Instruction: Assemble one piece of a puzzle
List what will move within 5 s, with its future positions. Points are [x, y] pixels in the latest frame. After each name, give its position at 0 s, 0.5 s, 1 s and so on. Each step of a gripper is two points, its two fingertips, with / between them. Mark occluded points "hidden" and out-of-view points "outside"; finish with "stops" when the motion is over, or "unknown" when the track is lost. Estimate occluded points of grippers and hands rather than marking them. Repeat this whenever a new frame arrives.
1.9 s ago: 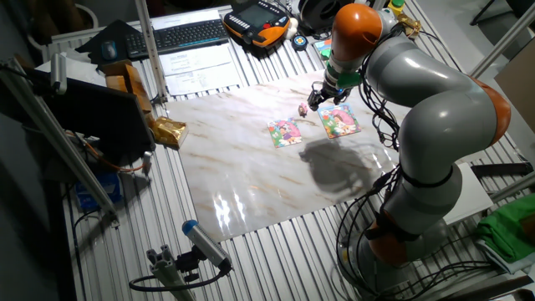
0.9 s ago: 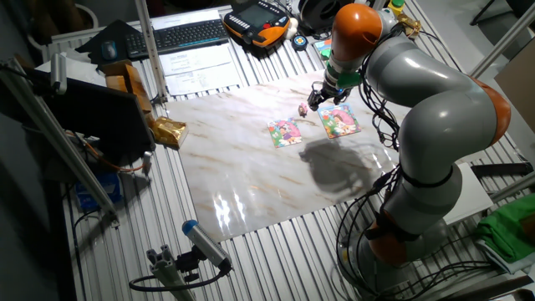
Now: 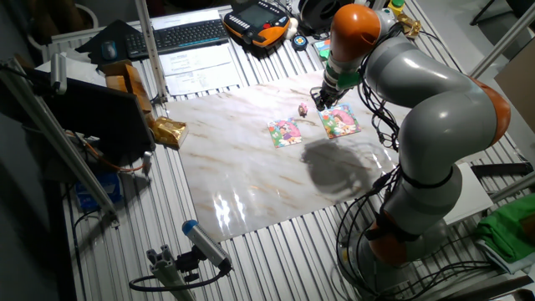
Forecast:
black two-finger gripper: [321, 110]/[329, 103] [322, 110]/[326, 102] [321, 109]/[323, 101] [319, 109]/[320, 101] [317, 110]/[317, 102] [314, 111]/[315, 103] stops

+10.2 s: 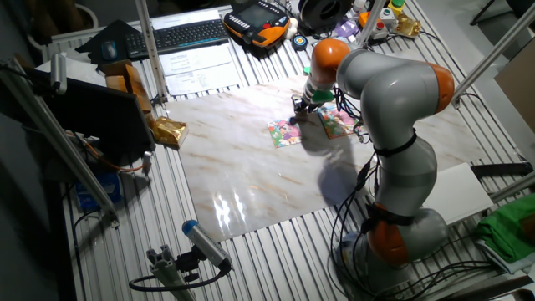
small pink puzzle piece: [303, 110] [303, 110] [303, 111] [303, 111] [303, 111] [303, 110] [301, 110] [295, 114] [287, 121] [286, 126] [286, 128]
black two-finger gripper: [303, 115]/[301, 107] [303, 112]/[302, 109] [303, 112]/[302, 109] [303, 112]/[302, 110] [303, 112]/[302, 109] [303, 111]/[302, 109] [301, 111]/[301, 108] [295, 114]/[294, 112] [287, 122]/[286, 119] [286, 127]/[285, 124] [286, 129]/[285, 127]

